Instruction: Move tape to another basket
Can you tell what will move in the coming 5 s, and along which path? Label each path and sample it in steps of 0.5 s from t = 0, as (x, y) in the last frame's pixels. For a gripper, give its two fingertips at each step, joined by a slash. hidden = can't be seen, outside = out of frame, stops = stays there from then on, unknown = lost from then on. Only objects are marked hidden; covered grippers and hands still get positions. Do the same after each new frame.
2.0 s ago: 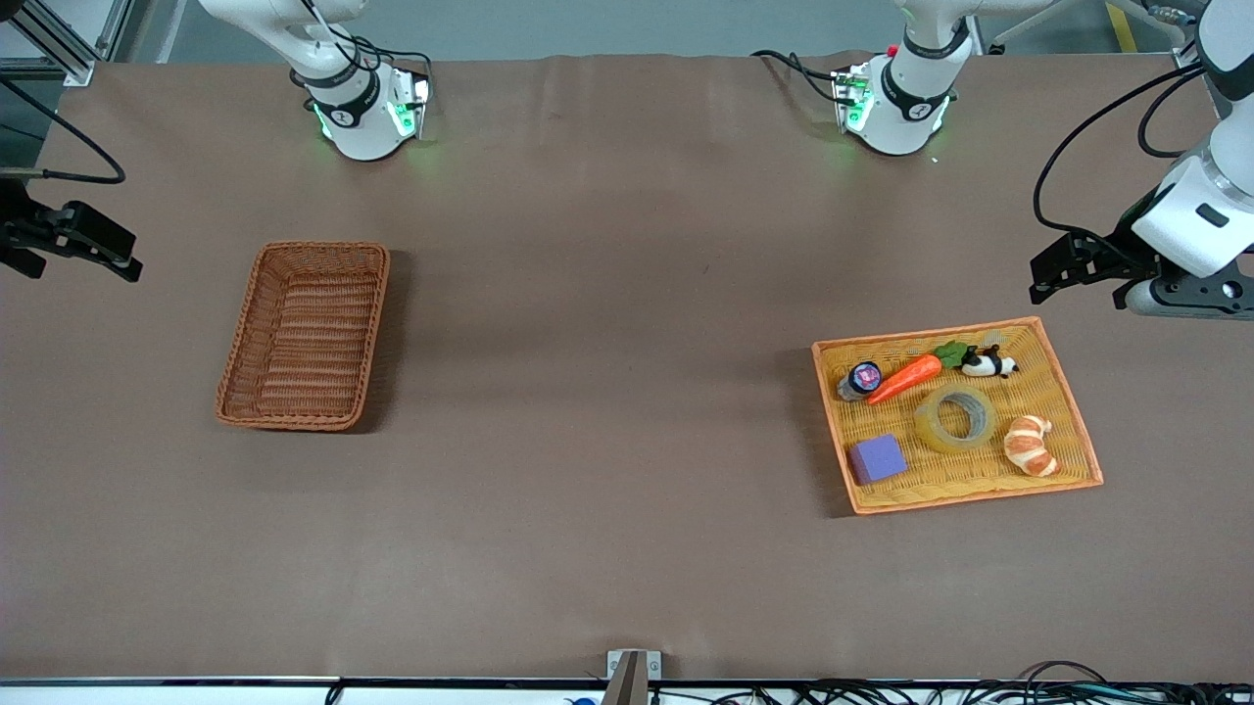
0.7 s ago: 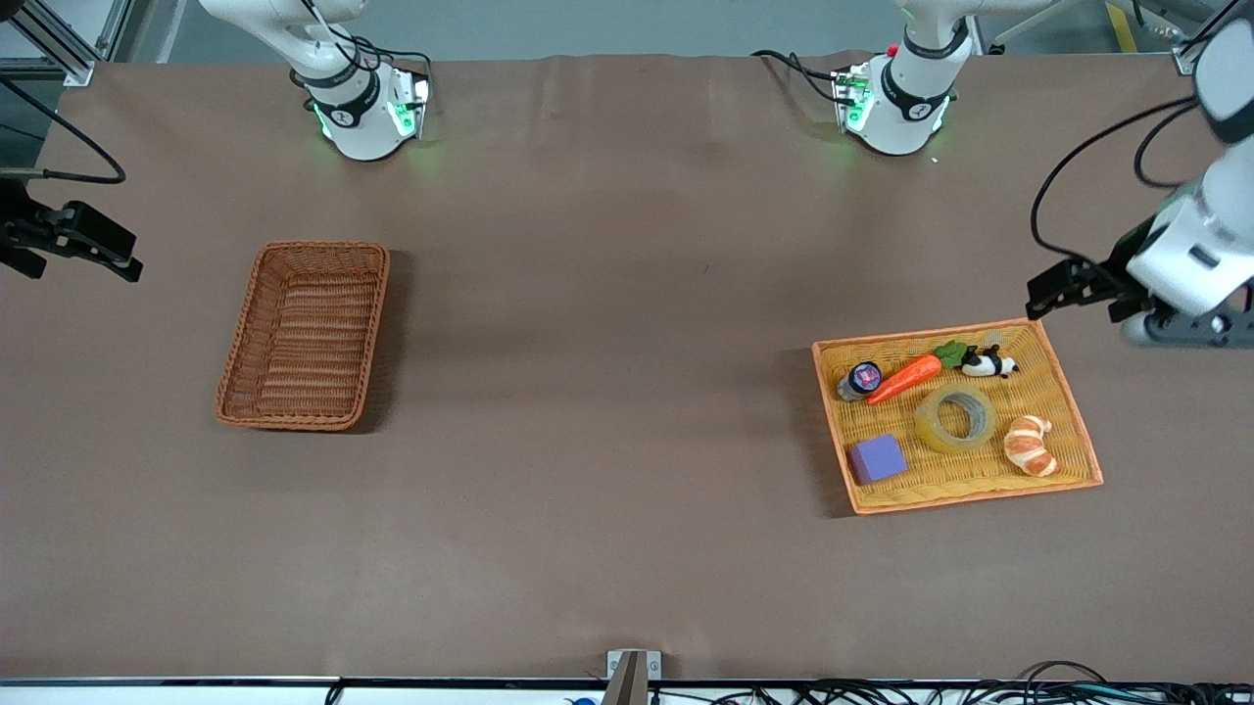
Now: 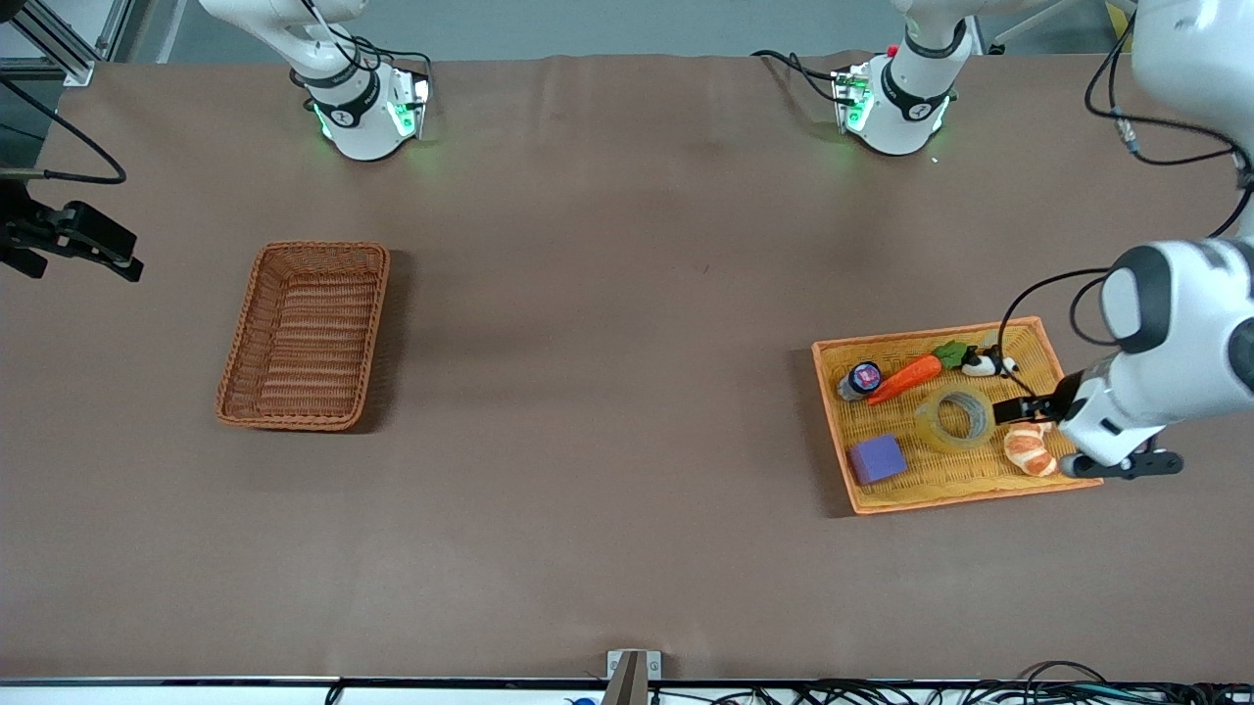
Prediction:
yellowish tape roll: (954, 419) (954, 419) (954, 419) (954, 419) (956, 427) (919, 400) (766, 367) (658, 364) (594, 360) (584, 372) hidden
robot's left gripper: (996, 419)/(1056, 416) (966, 437)/(1020, 434) (952, 433)/(1002, 430) (962, 430)/(999, 427) (977, 423)/(989, 423) (959, 406)/(973, 406) (790, 370)/(803, 371) (678, 368)/(689, 369) (615, 363)/(627, 365) (596, 374)/(612, 379) (595, 377)/(641, 390)
robot's right gripper: (46, 269)/(135, 273) (46, 269)/(135, 273) (46, 269)/(134, 273) (46, 269)/(134, 273) (46, 269)/(134, 273) (46, 269)/(135, 273) (45, 269)/(134, 272) (46, 268)/(134, 271) (101, 298)/(182, 299) (283, 361)/(350, 350) (371, 376)/(432, 366)

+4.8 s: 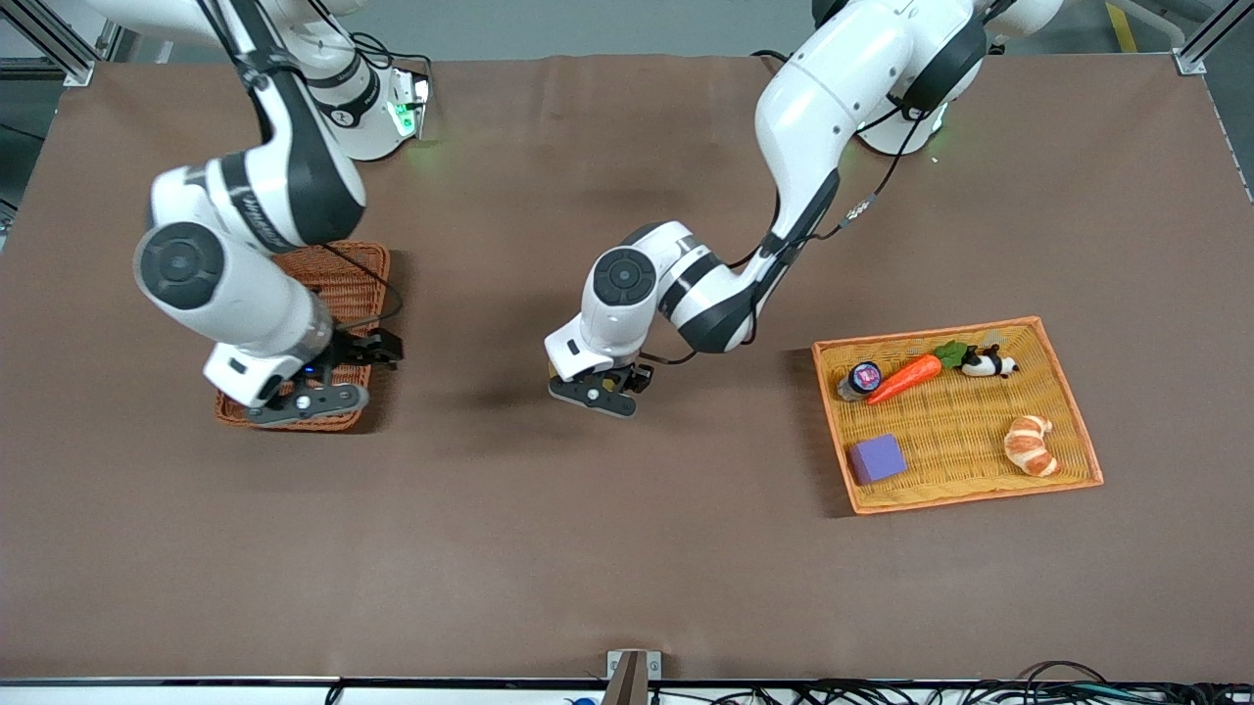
yellowish tape roll: hidden hidden (584, 368) (558, 372) (527, 376) (438, 369) (309, 354) (290, 342) (303, 335) (311, 345) (310, 345)
robot's left gripper: (582, 377)/(618, 389) (676, 389)/(739, 403) (813, 380)/(886, 390) (908, 368)/(983, 373) (982, 334)/(1061, 341) (993, 321)/(1071, 328) (1015, 324)/(1093, 328) (1014, 320)/(1091, 324) (1017, 307)/(1093, 310) (1027, 307)/(1105, 309) (1037, 305)/(1116, 307)
robot's right gripper: (329, 376)/(393, 364) (472, 369)/(528, 364) (526, 373)/(577, 369) (549, 375)/(576, 372) (523, 384)/(534, 384) (390, 373)/(404, 371) (255, 366)/(269, 362) (255, 356)/(267, 351) (266, 350)/(278, 345) (243, 357)/(283, 341) (161, 353)/(231, 343)

